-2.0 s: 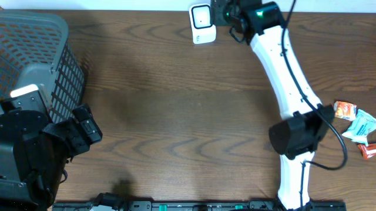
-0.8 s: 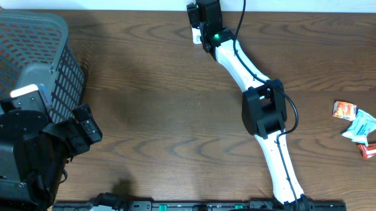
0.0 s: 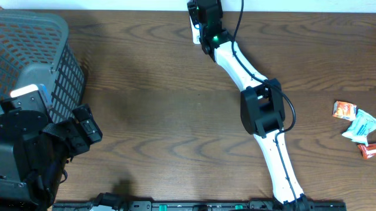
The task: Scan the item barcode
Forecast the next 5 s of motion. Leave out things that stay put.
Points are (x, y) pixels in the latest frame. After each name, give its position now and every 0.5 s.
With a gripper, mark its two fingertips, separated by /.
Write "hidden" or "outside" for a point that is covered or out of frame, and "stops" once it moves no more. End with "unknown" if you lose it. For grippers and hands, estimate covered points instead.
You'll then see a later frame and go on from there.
white jar with green lid: hidden hidden (266, 53) (313, 66) (337, 85) (343, 89) (344, 89) (344, 89) (344, 89) (344, 89) hidden
robot's right gripper: outside (197, 15)/(212, 9) (244, 46)/(261, 47) (308, 63)/(324, 71) (331, 84)/(344, 95) (345, 54)/(365, 76) (264, 9)/(296, 20) (195, 32)/(230, 25) (175, 42)/(209, 26) (182, 13)/(223, 0) outside

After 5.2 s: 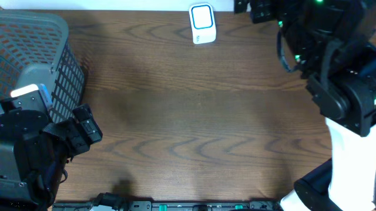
robot's left gripper: (43, 122)/(87, 105) (43, 122)/(87, 105) (43, 122)/(87, 105) (43, 122)/(87, 105) (43, 122)/(87, 105) (43, 122)/(87, 105) (43, 122)/(87, 105) (43, 122)/(87, 105) (43, 122)/(87, 105) (43, 118)/(86, 101) (56, 113)/(97, 101)
robot's right gripper: outside outside outside (292, 31)/(350, 12) (304, 105)/(355, 97) (289, 114)/(328, 110) (276, 114)/(309, 114) (271, 119)/(302, 119) stops

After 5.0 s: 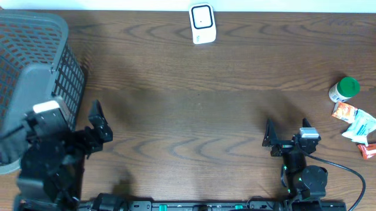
robot's left gripper: (56, 113)/(97, 101) (72, 123)/(107, 113) (83, 126)/(115, 117) (85, 132)/(115, 122) (88, 132)/(117, 123) (88, 125)/(117, 117) (88, 124)/(117, 116) (91, 124)/(121, 117) stops

